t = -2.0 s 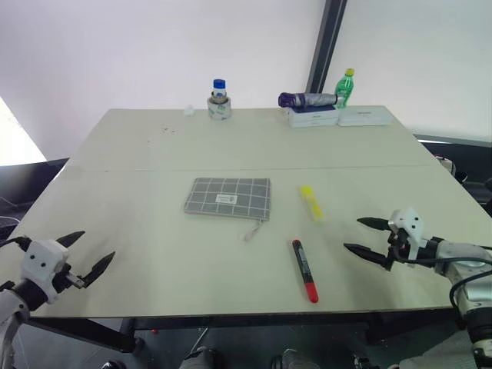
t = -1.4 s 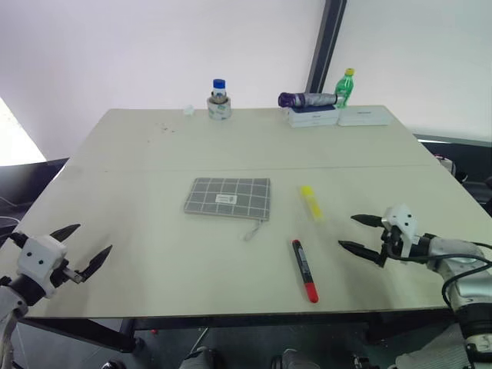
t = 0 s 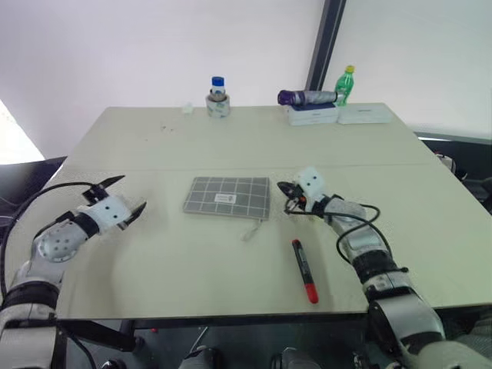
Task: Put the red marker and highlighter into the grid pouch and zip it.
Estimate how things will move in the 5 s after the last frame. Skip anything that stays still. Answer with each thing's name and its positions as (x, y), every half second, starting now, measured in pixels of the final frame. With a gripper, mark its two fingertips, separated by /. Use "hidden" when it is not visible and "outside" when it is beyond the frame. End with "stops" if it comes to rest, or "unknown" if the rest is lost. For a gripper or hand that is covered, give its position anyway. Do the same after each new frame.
left gripper: (125, 175)/(147, 201) (170, 176)/(177, 205) (186, 178)/(188, 214) (197, 189)/(192, 220) (201, 209)/(197, 214) (198, 212)/(195, 216) (196, 213)/(193, 217) (197, 209)/(194, 214) (198, 208)/(195, 213) (198, 210)/(195, 216) (203, 207)/(200, 213)
right gripper: (277, 184)/(291, 183) (275, 185)/(278, 195) (268, 188)/(271, 199) (266, 192)/(268, 203) (265, 191)/(268, 203) (272, 190)/(285, 178) (273, 194)/(295, 180) (252, 213)/(274, 206) (244, 208)/(265, 203) (249, 212)/(257, 209) (218, 220)/(222, 217)

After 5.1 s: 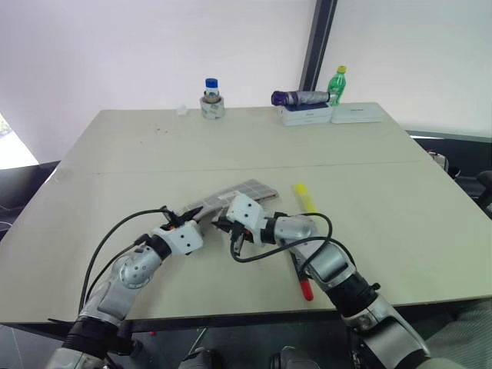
grey grid pouch: (231, 201) (234, 198) (233, 195) (231, 191) (229, 194) (228, 195) (228, 195) (229, 195) (232, 196) (239, 200) (248, 207)
yellow highlighter: (306, 201) (306, 201) hidden hidden (311, 202) (305, 202) (291, 202) (278, 203) (272, 208) (263, 211) (248, 212)
left gripper: (204, 206)/(201, 212) (208, 206)/(204, 212) (206, 203)/(203, 209) (204, 199)/(201, 205) (201, 202)/(198, 207) (201, 203)/(198, 208) (201, 203)/(198, 209) (202, 204)/(199, 209) (205, 205)/(202, 210) (212, 208)/(209, 214) (223, 214)/(219, 219)
right gripper: (211, 222)/(215, 219) (203, 229)/(205, 225) (224, 219)/(234, 206) (248, 206)/(269, 183) (284, 207)/(304, 200) (295, 211)/(312, 210) (288, 214)/(302, 208) (282, 217)/(292, 207) (277, 220)/(286, 209) (266, 220)/(273, 210) (249, 217)/(251, 207)

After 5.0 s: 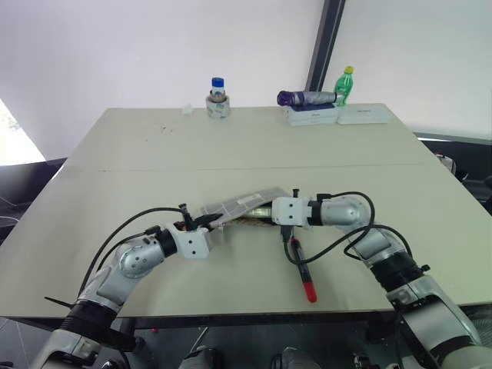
grey grid pouch: (248, 207) (241, 204) (232, 201) (228, 200) (228, 199) (229, 199) (237, 203) (251, 209) (251, 214) (254, 209) (261, 211)
red and black marker: (304, 271) (304, 271) (304, 271) (304, 271) (304, 271) (306, 260) (286, 237) (252, 213) (253, 215) (258, 211) (261, 212)
left gripper: (223, 214)/(219, 219) (214, 210)/(210, 216) (203, 206)/(200, 212) (199, 205)/(196, 211) (200, 206)/(196, 211) (200, 206)/(197, 211) (209, 208)/(206, 213) (224, 211)/(221, 217) (224, 212)/(220, 217) (225, 211)/(222, 217) (230, 211)/(226, 218)
right gripper: (249, 217)/(251, 207) (261, 222)/(272, 209) (278, 230)/(300, 214) (286, 254)/(311, 235) (286, 269)/(309, 254) (292, 259)/(305, 251) (273, 236)/(279, 231) (234, 213)/(239, 207) (244, 233)/(248, 204) (243, 246)/(252, 213) (229, 254)/(244, 236)

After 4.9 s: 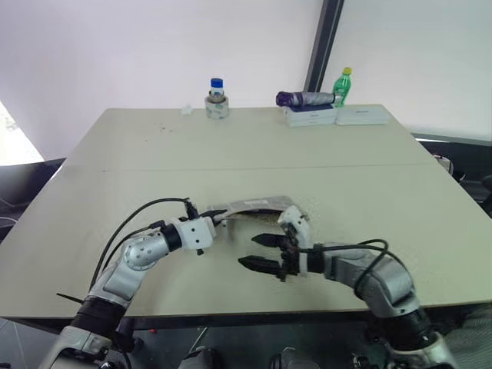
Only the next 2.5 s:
left gripper: (228, 210)/(224, 217) (230, 212)/(226, 219) (230, 214)/(226, 219) (228, 214)/(224, 220) (200, 222)/(207, 240) (171, 230)/(190, 260)
right gripper: (238, 260)/(251, 239) (245, 247)/(257, 233) (264, 237)/(272, 230) (296, 225)/(299, 223) (303, 226)/(312, 214) (311, 227)/(326, 206)

